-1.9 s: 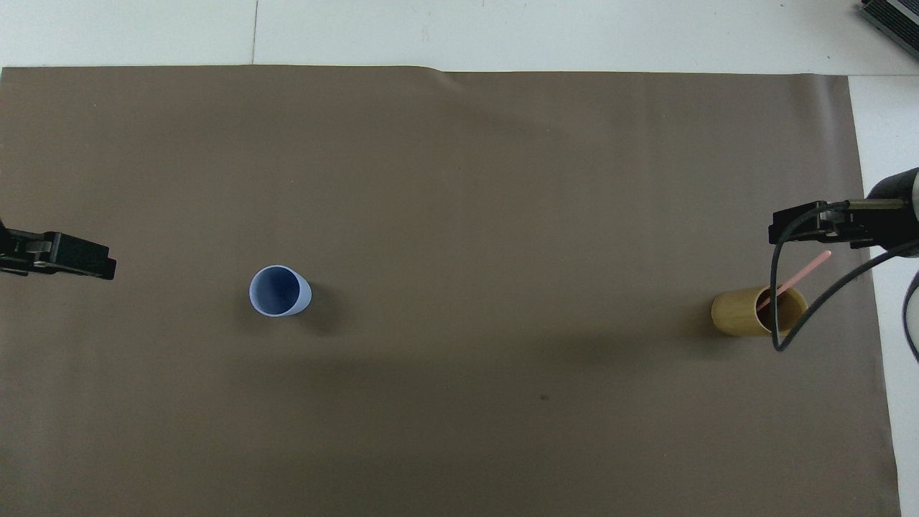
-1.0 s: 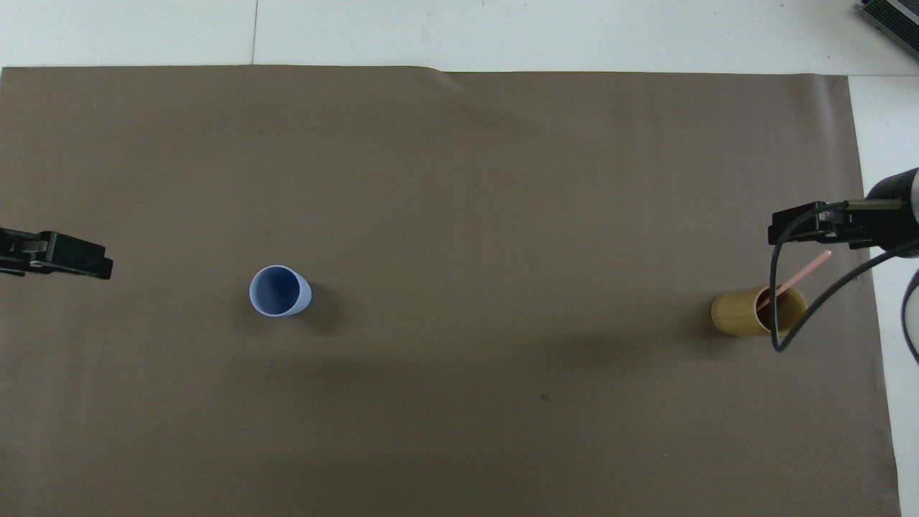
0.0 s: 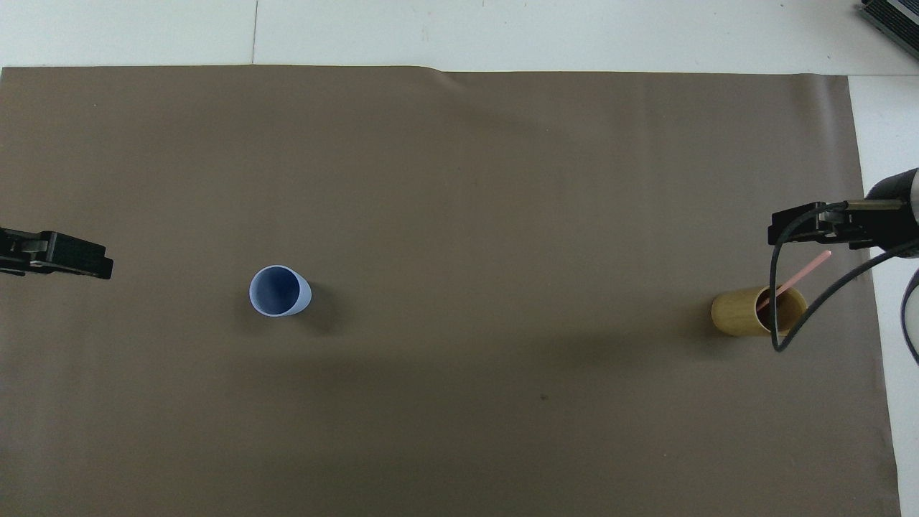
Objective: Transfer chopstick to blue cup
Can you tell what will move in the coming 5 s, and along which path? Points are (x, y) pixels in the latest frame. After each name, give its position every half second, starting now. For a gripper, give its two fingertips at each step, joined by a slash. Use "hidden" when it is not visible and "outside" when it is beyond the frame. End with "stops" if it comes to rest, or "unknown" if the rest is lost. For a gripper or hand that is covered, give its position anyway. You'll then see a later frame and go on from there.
blue cup: (280, 292) (280, 292) (280, 292) (280, 292) (280, 292) (280, 292) (281, 289) (279, 276) (337, 270) (432, 282) (469, 294)
robot's left gripper: (100, 267)/(18, 265) (154, 277)/(83, 274) (243, 289)/(181, 292) (264, 287)/(208, 294) (269, 287)/(214, 295) (269, 287)/(216, 294) (258, 291)/(241, 293) (250, 277)/(247, 277) (309, 271)/(306, 272) (407, 282)/(404, 282) (444, 293)/(441, 293)
robot's right gripper: (850, 239)/(774, 235) (850, 239)/(774, 235) (850, 239)/(774, 235) (851, 239)/(775, 235) (870, 226)/(794, 225) (872, 210)/(805, 220) (845, 240)/(792, 246) (826, 255)/(804, 256) (822, 259)/(814, 259) (828, 253)/(812, 253) (820, 250)/(815, 250)

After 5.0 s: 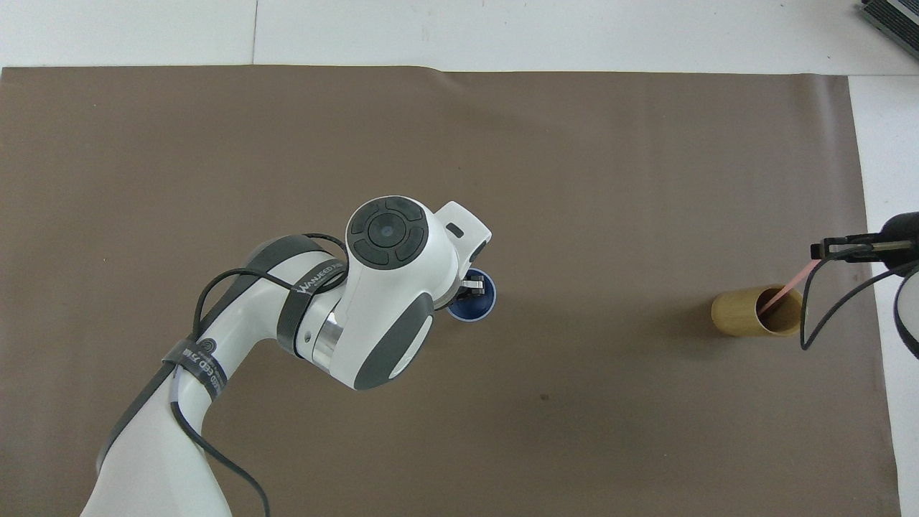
pink chopstick: (781, 293) (783, 293) (812, 275) (789, 264) (690, 255) (597, 250) (538, 261) (519, 283) (504, 284) (499, 290) (498, 293)
robot's left gripper: (445, 293)/(442, 293) (452, 301)/(450, 302) (454, 296)/(438, 298) (462, 279)/(406, 282) (357, 252)/(293, 257) (202, 241)/(132, 241) (157, 230)/(81, 229) (118, 223)/(38, 226) (87, 244)/outside stops
robot's right gripper: (820, 250)/(815, 250) (838, 236)/(832, 236) (879, 221)/(873, 220) (855, 220)/(849, 217) (753, 216)/(748, 212) (642, 213)/(637, 209) (583, 228)/(578, 224) (566, 242)/(561, 239) (539, 248)/(535, 245) (556, 256)/(524, 237) (644, 257)/(586, 226)

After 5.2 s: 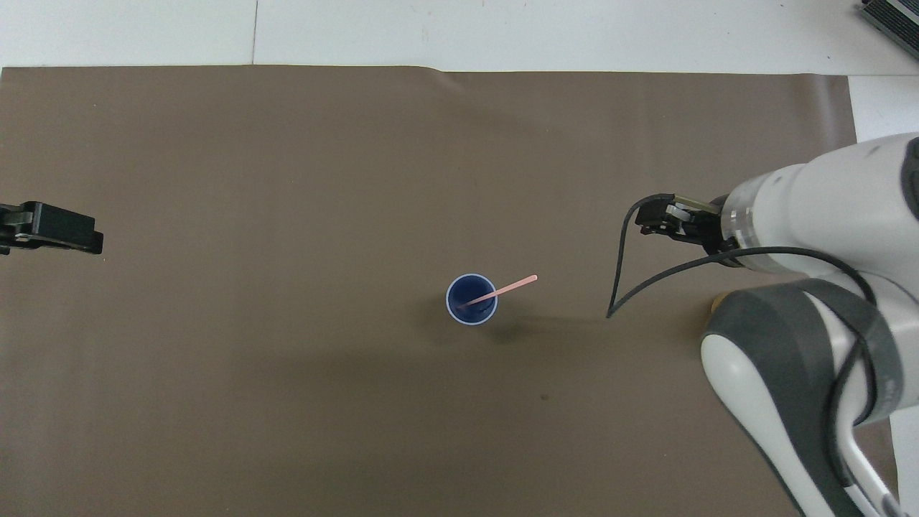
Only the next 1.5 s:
robot's right gripper: (708, 251)/(645, 226) (820, 228)/(743, 213) (825, 226)/(746, 222) (822, 233)/(744, 228)

